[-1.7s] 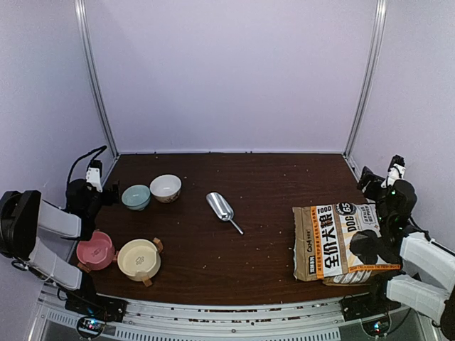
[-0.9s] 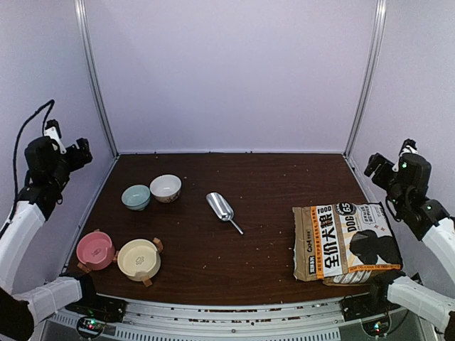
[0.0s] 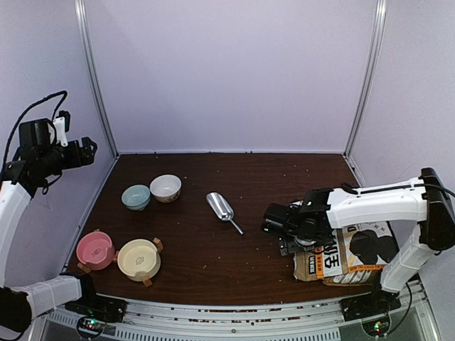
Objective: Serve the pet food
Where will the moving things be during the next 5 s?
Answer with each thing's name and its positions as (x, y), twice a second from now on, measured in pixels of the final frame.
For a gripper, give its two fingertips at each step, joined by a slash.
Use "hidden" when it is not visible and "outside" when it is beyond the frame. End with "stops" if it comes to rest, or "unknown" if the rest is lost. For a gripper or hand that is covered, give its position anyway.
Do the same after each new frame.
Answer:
dog food bag: (346, 243) (347, 243) (350, 244) (354, 243) (341, 236) (314, 224) (294, 215) (272, 210) (251, 207) stops
robot's left gripper: (71, 151)/(97, 146) (70, 150)/(96, 145) (70, 151)/(96, 146) (71, 151)/(97, 147) (70, 151)/(96, 147) (70, 153)/(95, 148) (67, 154)/(93, 149) (66, 154)/(92, 149) (65, 154)/(91, 149) (64, 154)/(91, 148) (71, 160)/(95, 152)
robot's right gripper: (289, 244)/(320, 236) (297, 247)/(325, 238) (311, 240)/(317, 238) (316, 235)/(316, 235) (310, 222)/(310, 222) (284, 200)/(284, 200) (271, 182)/(271, 182) (258, 174)/(258, 174) (238, 170)/(238, 170) (261, 170)/(261, 170) (269, 136)/(280, 146)

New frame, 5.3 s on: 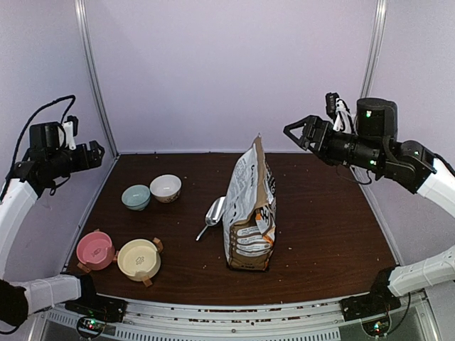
robot's left gripper: (80, 156)/(105, 151) (156, 150)/(181, 157) (178, 154)/(203, 161) (174, 152)/(199, 159) (171, 152)/(196, 158) (175, 152)/(199, 157) (213, 164)/(231, 164) (230, 170)/(244, 170) (235, 179)/(244, 178) (237, 180)/(242, 180) (240, 181)/(242, 181)
robot's right gripper: (285, 130)/(303, 142) (274, 170)/(282, 174) (268, 178)/(272, 180) (266, 181)/(268, 182) (264, 183)/(266, 184) (254, 182)/(254, 182) (241, 184)/(241, 184) (240, 187)/(240, 187) (241, 189)/(241, 189) (241, 191)/(241, 191) (241, 195)/(241, 195)

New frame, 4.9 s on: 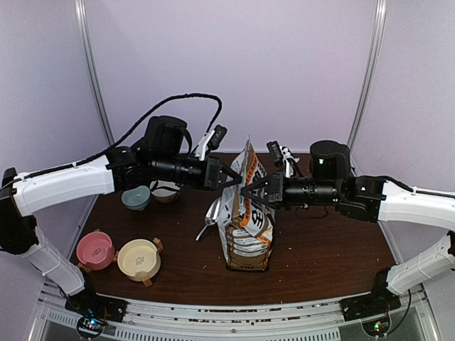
robot's left gripper: (239, 181)/(242, 181) (241, 182)/(244, 182) (232, 183)/(238, 183) (230, 186)/(235, 186) (233, 188)/(234, 188) (226, 182)/(226, 182) stops
robot's right gripper: (241, 194)/(241, 194) (241, 197)/(241, 197) (234, 197)/(234, 197) (230, 199)/(230, 199) (228, 202)/(228, 202) (233, 204)/(233, 204) (235, 192)/(241, 193) (229, 170)/(235, 173) (230, 176)/(234, 177) (226, 179)/(226, 179) (227, 178)/(227, 178)

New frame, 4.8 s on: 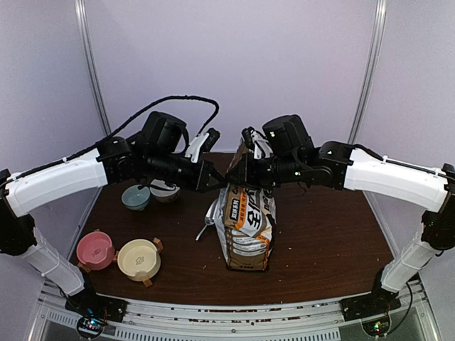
robot's left gripper: (226, 184)/(226, 185) (226, 184)/(226, 184) (225, 183)/(226, 183) (224, 182)/(224, 182) (224, 182)/(224, 182) (223, 180)/(223, 180) (222, 181)/(222, 181) (182, 206)/(204, 207) (153, 250)/(177, 249) (149, 255)/(172, 251) (151, 248)/(174, 244)
robot's right gripper: (226, 179)/(226, 179) (229, 178)/(229, 178) (230, 178)/(230, 178) (235, 181)/(235, 181) (239, 179)/(239, 179) (260, 172)/(260, 172) (269, 171)/(269, 171) (261, 172)/(284, 174) (265, 177)/(291, 180) stops

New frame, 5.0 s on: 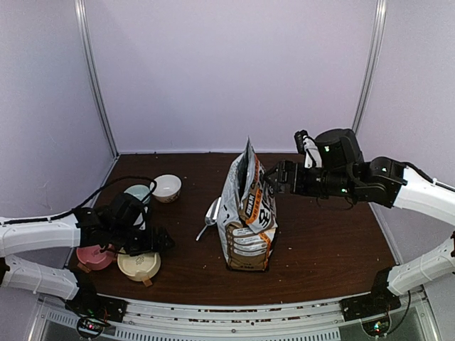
pink and cream double pet bowl: (119, 256) (119, 255) (124, 252) (132, 243) (140, 234) (145, 226) (149, 217) (152, 212) stops
white ceramic bowl: (166, 188) (166, 188) (166, 188) (166, 188) (166, 188) (167, 181) (169, 174) (170, 170) stops
robot's left gripper: (151, 248)/(174, 244) (154, 247)/(176, 243) (156, 237)/(178, 232) (161, 220)/(182, 215) (164, 208)/(184, 205) (163, 198)/(183, 196) (165, 189)/(184, 187) (169, 181)/(187, 180) (171, 172)/(190, 173) (197, 216)/(210, 215) (201, 223)/(211, 222)
robot's right gripper: (265, 177)/(290, 181) (265, 177)/(290, 182) (268, 173)/(293, 179) (271, 172)/(296, 178) (273, 172)/(298, 178) (275, 171)/(300, 178) (276, 172)/(301, 179) (279, 174)/(303, 182) (279, 172)/(304, 178) (279, 170)/(302, 174) (278, 170)/(301, 175)

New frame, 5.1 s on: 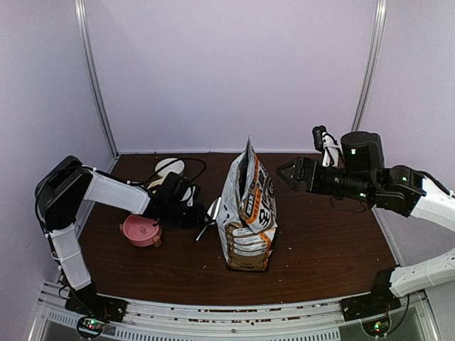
metal scoop: (215, 214) (216, 212) (207, 205) (196, 185) (201, 177) (215, 185) (217, 185) (218, 185) (227, 170) (226, 159) (221, 159)
robot's left gripper: (202, 223)/(212, 221) (211, 220)/(213, 219) (207, 218)/(208, 217) (181, 190)/(181, 191) (193, 167)/(194, 168) (202, 177)/(202, 179) (205, 176)/(206, 178) (207, 176)/(208, 179) (172, 151)/(192, 165) (190, 151)/(194, 152) (196, 157)/(197, 157)
robot's right gripper: (278, 170)/(301, 175) (277, 174)/(301, 179) (284, 177)/(307, 182) (282, 166)/(305, 169) (243, 155)/(263, 156) (236, 166)/(254, 167) (233, 170)/(245, 170) (236, 179)/(236, 179) (252, 168)/(252, 168) (249, 155)/(250, 155) (245, 158)/(245, 158)

